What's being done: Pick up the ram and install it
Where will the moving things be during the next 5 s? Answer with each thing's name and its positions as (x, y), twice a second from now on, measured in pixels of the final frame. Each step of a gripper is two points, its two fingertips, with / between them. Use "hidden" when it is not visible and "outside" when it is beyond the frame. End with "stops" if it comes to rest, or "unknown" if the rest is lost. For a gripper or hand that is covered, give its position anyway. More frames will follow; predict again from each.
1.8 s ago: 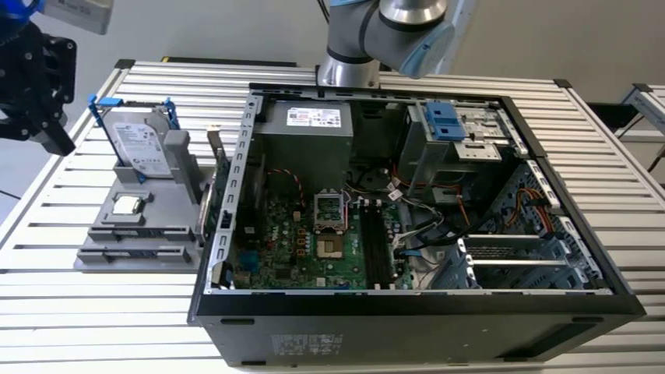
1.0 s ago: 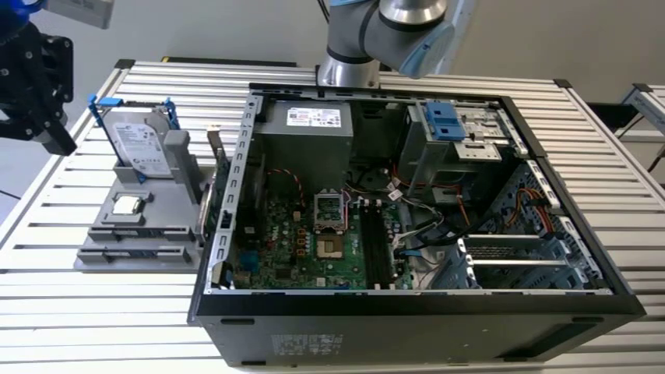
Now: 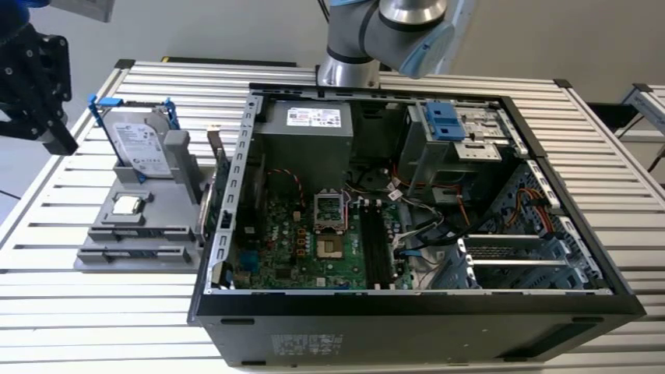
gripper: (66, 150)/(66, 150) (67, 150)/(67, 150) (66, 150)/(66, 150) (66, 150)/(66, 150) (66, 150)/(66, 150) (66, 150)/(66, 150) (66, 150)/(66, 150) (72, 112)/(45, 173) stops

